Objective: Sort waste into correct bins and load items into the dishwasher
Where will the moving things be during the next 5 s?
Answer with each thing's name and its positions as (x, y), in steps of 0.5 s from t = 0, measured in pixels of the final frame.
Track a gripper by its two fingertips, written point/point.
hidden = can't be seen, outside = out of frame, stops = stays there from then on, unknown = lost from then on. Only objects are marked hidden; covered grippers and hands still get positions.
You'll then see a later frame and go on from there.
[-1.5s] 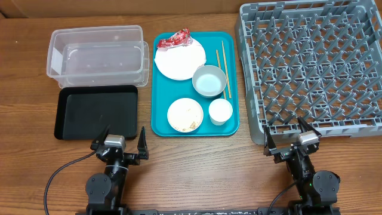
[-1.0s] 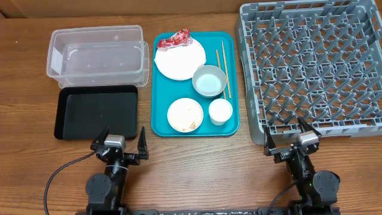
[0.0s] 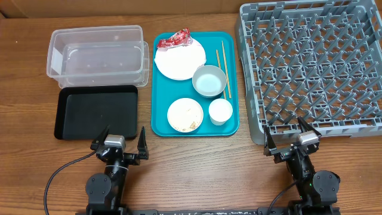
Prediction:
white paper napkin: (180, 60) (180, 60) (180, 60) (180, 60) (180, 60) (180, 60) (180, 60) (180, 60) (180, 60) (180, 60) (177, 46)
robot's left gripper: (111, 125)/(142, 128) (111, 125)/(143, 128) (111, 125)/(142, 128) (115, 121)/(147, 127) (111, 91)/(146, 98) (147, 52)/(178, 60) (166, 44)/(192, 51) (172, 59)/(197, 61) (171, 65)/(194, 64) (181, 66)/(183, 66) (179, 57)/(179, 57)

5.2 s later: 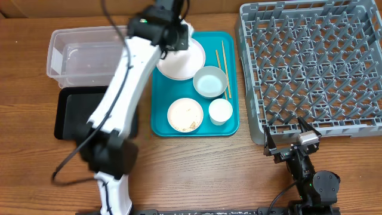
white paper napkin: (174, 37) (141, 44) (114, 52) (111, 62) stops
red snack wrapper: hidden hidden (175, 41) (175, 41) (175, 41) (175, 41) (178, 46) (178, 51) (171, 49) (156, 51) (139, 56)
robot's left gripper: (172, 40)/(173, 40) (123, 40)/(123, 40) (102, 57)/(119, 57) (117, 26)/(142, 31) (176, 22)/(197, 39) (169, 33)/(187, 46) (172, 45)/(182, 52) (177, 52)/(178, 52) (173, 56)/(173, 56) (112, 31)/(113, 31) (106, 58)/(126, 53)

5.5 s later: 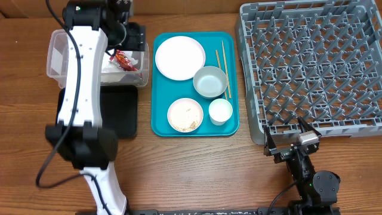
small pink bowl: (185, 115) (185, 115) (185, 115) (185, 115) (185, 115) (185, 115) (185, 115) (184, 114) (184, 114) (182, 113) (170, 110)
robot's left gripper: (125, 44)/(149, 44) (158, 46)/(189, 55) (172, 50)/(202, 61) (184, 69)/(208, 79) (179, 101)/(203, 107) (195, 114)/(216, 123) (195, 118)/(208, 125) (195, 123)/(202, 127) (192, 123)/(196, 125) (193, 122)/(194, 123) (190, 122)/(191, 122)

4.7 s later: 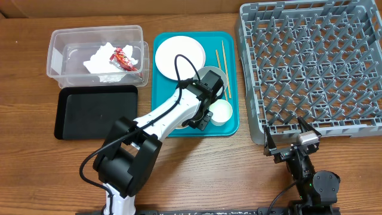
small pink bowl: (181, 112) (163, 109) (144, 105) (125, 99) (115, 102) (118, 97) (109, 98) (107, 100) (141, 83) (158, 93) (170, 103)
white rice: hidden hidden hidden (120, 108) (108, 119) (112, 119) stops
robot's left gripper: (192, 122)/(192, 122) (192, 113)/(192, 114) (165, 104)/(166, 104) (136, 95)/(136, 95) (117, 98)/(117, 98) (117, 91)/(117, 91) (100, 92)/(100, 92) (101, 93)/(101, 93) (150, 83)/(150, 83) (177, 95)/(177, 95) (186, 112)/(186, 112)

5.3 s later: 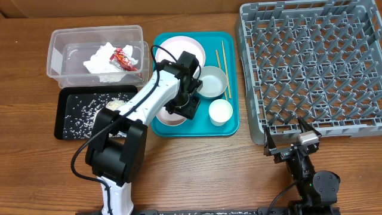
white cup: (220, 112) (220, 112) (220, 112) (220, 112) (220, 112) (220, 112) (220, 112) (222, 112) (211, 94) (193, 65) (204, 60)
robot's left gripper: (180, 112)/(193, 117) (182, 80)/(205, 88) (182, 51)/(208, 61) (181, 51)/(207, 61) (179, 55)/(206, 65) (181, 66)/(207, 75) (204, 95)/(215, 99) (211, 109)/(219, 111) (210, 113)/(210, 113) (181, 65)/(181, 65) (195, 61)/(195, 61)
robot's right gripper: (266, 127)/(298, 117) (266, 127)/(298, 117) (266, 127)/(298, 117) (266, 127)/(298, 117) (266, 127)/(298, 117) (267, 126)/(299, 117) (268, 125)/(300, 118) (268, 125)/(300, 118) (268, 124)/(299, 117) (275, 120)/(299, 113) (256, 76)/(274, 70)

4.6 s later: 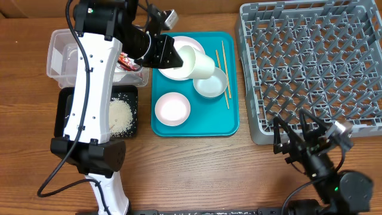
white cup: (195, 63) (206, 59) (217, 57) (226, 62) (235, 67) (234, 69) (270, 61) (271, 82) (270, 102) (272, 114) (273, 120)
robot's left gripper: (183, 64)/(183, 64) (197, 60)/(197, 60) (204, 57)/(204, 57) (222, 67)/(222, 67) (222, 67)/(222, 67) (221, 68)/(222, 67) (206, 61)/(209, 61) (164, 49)/(170, 49) (155, 46)/(162, 47) (154, 46)/(161, 47) (150, 40)/(163, 42)
robot's right gripper: (276, 116)/(301, 108) (253, 67)/(270, 59) (241, 73)/(246, 52) (236, 79)/(237, 56) (236, 82)/(236, 59) (239, 79)/(239, 62) (277, 64)/(278, 58) (254, 88)/(265, 96) (272, 104)/(291, 112) (265, 112)/(289, 120) (265, 84)/(293, 93)

